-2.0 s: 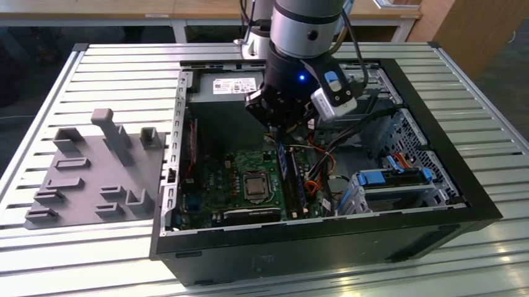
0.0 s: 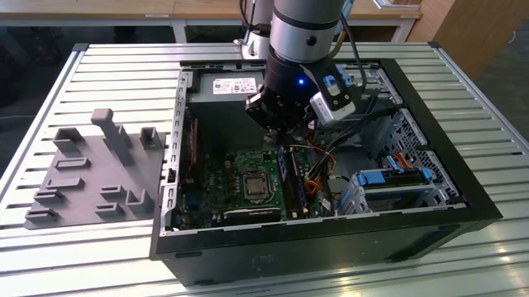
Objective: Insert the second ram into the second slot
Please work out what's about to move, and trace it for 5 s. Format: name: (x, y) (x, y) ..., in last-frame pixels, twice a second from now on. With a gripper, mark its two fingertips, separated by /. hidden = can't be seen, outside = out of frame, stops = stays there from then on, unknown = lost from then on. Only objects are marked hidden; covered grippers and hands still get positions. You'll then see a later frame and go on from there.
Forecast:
blue RAM stick: (282, 163) (282, 163) (282, 164) (282, 166) (282, 167) (283, 167) (284, 168) (284, 170) (284, 173) (284, 175) (285, 177)
gripper: (280, 141)/(280, 141) (280, 142)/(280, 142) (281, 144)/(280, 144) (281, 146)/(280, 146) (282, 147)/(281, 147) (283, 147)/(282, 148) (283, 149)/(282, 149) (283, 153)/(283, 153) (284, 155)/(283, 155) (284, 158)/(283, 158) (285, 162)/(284, 162)

